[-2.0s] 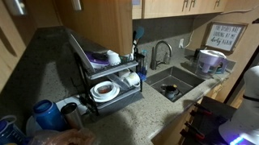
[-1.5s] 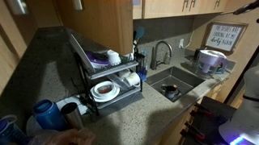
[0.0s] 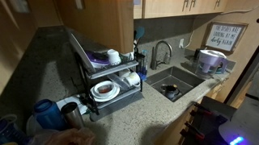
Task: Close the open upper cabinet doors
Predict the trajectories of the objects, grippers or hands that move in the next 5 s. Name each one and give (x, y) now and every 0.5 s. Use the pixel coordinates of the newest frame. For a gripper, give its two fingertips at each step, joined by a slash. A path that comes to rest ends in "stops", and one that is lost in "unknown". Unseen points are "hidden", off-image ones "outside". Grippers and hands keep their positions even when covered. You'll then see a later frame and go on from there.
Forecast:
light wooden cabinet door: (100, 22) (100, 22) (100, 22) (105, 20) (111, 19) (115, 16) (119, 14) (116, 12) (112, 12) (108, 11) (106, 11)

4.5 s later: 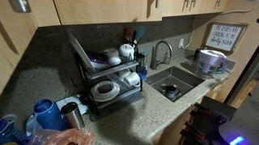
light wooden cabinet door: (108, 11) (106, 11) (104, 11) (102, 11) (101, 11) stops
gripper: outside outside outside outside outside outside (180, 19)/(180, 18) (184, 37)/(184, 37) (187, 46)/(187, 46) (188, 49)/(188, 49) (186, 44)/(186, 44)

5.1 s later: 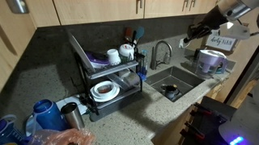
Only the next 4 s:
gripper: (184, 41)/(184, 41) (181, 35)/(181, 35) (181, 36)/(181, 36) (176, 46)/(176, 46) (172, 55)/(172, 55) (170, 59)/(170, 59) (170, 63)/(170, 63) (174, 65)/(169, 66) (175, 65)/(168, 66)

